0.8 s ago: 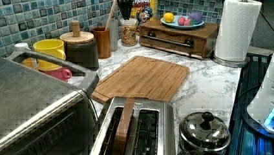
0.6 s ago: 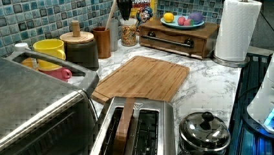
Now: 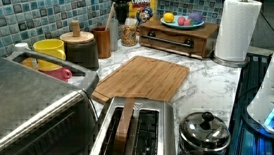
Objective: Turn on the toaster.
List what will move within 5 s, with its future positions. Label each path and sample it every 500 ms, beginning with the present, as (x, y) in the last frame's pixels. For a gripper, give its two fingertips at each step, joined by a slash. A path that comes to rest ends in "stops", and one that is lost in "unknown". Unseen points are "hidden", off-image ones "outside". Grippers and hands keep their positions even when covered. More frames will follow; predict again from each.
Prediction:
brown toy bread slice: (123, 130) (123, 130) (123, 130) (123, 130) (123, 130) (123, 130) (123, 130) (123, 131) (122, 134) (118, 139) (118, 140)
black robot gripper: (121, 24)/(123, 23) (117, 37)/(119, 36) (123, 46)/(125, 45) (129, 56)/(130, 55) (141, 72)/(142, 70) (151, 86)/(152, 84) (140, 92)/(140, 90) (142, 102)/(142, 100) (141, 108)/(142, 106) (141, 115)/(142, 113) (140, 116)/(141, 114)

